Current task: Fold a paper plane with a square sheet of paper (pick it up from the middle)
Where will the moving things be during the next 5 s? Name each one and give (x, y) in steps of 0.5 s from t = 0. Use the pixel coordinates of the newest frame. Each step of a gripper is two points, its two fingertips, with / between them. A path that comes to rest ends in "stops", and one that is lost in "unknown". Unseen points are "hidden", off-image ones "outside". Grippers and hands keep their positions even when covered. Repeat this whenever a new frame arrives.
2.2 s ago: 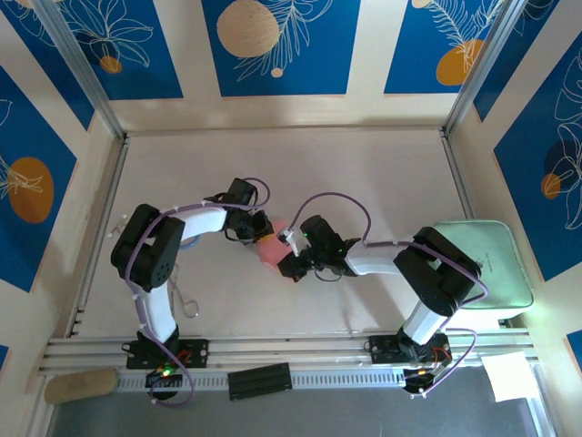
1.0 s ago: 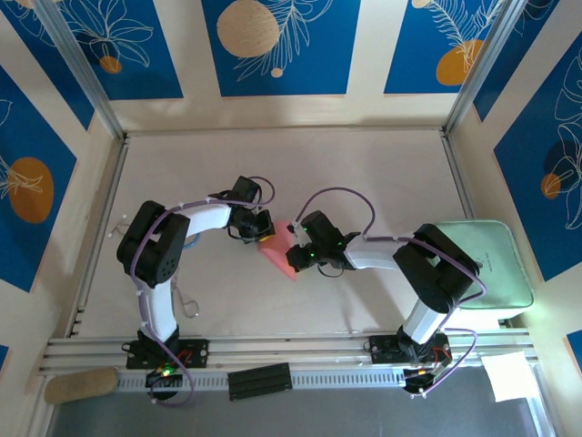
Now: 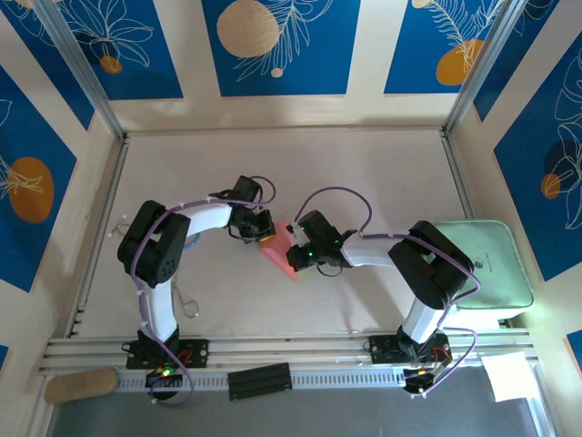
robot's left gripper: (273, 237)/(274, 236) (268, 225)/(272, 223) (271, 247)/(275, 244) (276, 251)/(279, 249) (276, 254)/(278, 253) stops
robot's right gripper: (291, 258)/(291, 258) (291, 258)/(291, 257) (290, 256)/(290, 256) (290, 256)/(290, 256) (290, 256)/(290, 256) (290, 256)/(290, 256) (289, 256)/(290, 255) (290, 255)/(292, 254) (287, 246)/(290, 246) (280, 267)/(281, 267) (282, 268)/(282, 268)

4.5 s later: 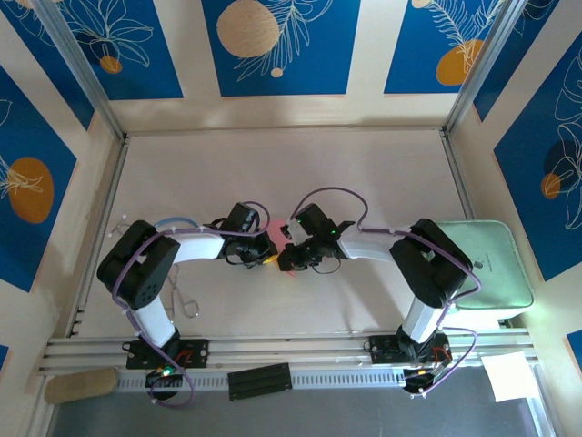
robot's right gripper: (280, 267)/(281, 267) (282, 268)/(282, 268) (285, 270)/(285, 270) (285, 269)/(285, 269) (283, 266)/(284, 266) (285, 268)/(285, 268) (292, 276)/(293, 276) (293, 271)/(293, 271) (287, 267)/(287, 267) stops

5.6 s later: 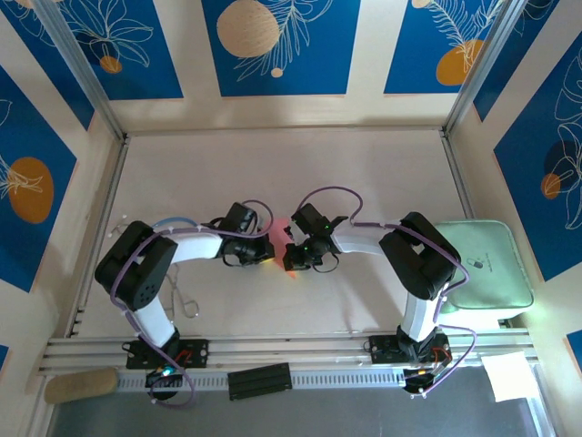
pink sheet of paper: (276, 243) (274, 242) (272, 239) (270, 238) stops
robot's left gripper: (272, 256)/(272, 256) (251, 244)/(251, 244) (262, 234)/(263, 234) (268, 246)/(268, 246) (267, 247)/(268, 247) (268, 243)/(269, 243) (268, 243)/(269, 243) (267, 245)/(267, 245) (267, 245)/(268, 244) (246, 233)/(257, 225) (244, 246)/(251, 240)
robot's right gripper: (289, 269)/(290, 268) (288, 265)/(288, 265) (285, 261)/(285, 261) (284, 260)/(285, 260) (292, 267)/(292, 267) (294, 258)/(296, 258) (280, 258)/(281, 258) (282, 260)/(282, 260) (297, 267)/(298, 267) (280, 237)/(286, 237) (273, 240)/(278, 240)

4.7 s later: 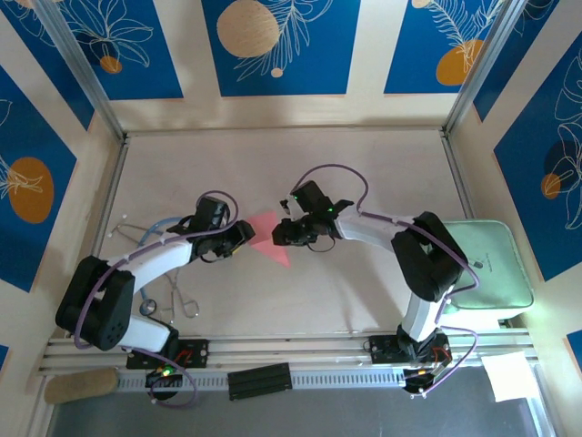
robot's left gripper: (240, 244)/(251, 235) (247, 249)/(252, 244) (252, 247)/(257, 243) (254, 244)/(259, 240) (258, 239)/(261, 236) (260, 239)/(260, 239) (259, 234)/(259, 233) (259, 233)/(260, 233) (255, 236)/(259, 232) (239, 237)/(244, 232) (252, 244)/(255, 240)
robot's right gripper: (276, 241)/(282, 241) (276, 243)/(280, 243) (279, 245)/(284, 246) (280, 245)/(284, 245) (280, 245)/(285, 245) (280, 243)/(289, 243) (279, 248)/(289, 242) (277, 252)/(284, 246) (279, 249)/(282, 246) stops

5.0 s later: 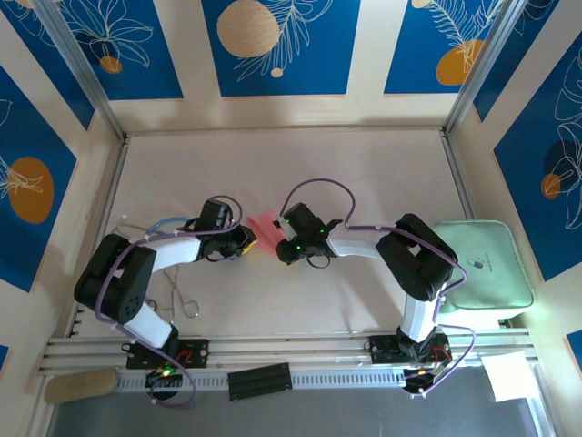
robot's left gripper: (252, 244)/(256, 240) (261, 240)/(265, 236) stops

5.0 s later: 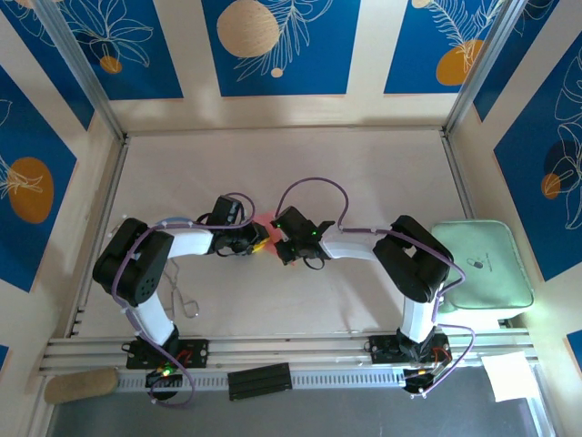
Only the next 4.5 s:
robot's left gripper: (264, 244)/(269, 239) (262, 242)/(267, 237) (269, 238)/(274, 232) (271, 242)/(278, 235) (271, 242)/(279, 234) (271, 243)/(281, 235) (270, 244)/(281, 235) (270, 244)/(282, 235) (270, 244)/(282, 235) (268, 239)/(280, 230)

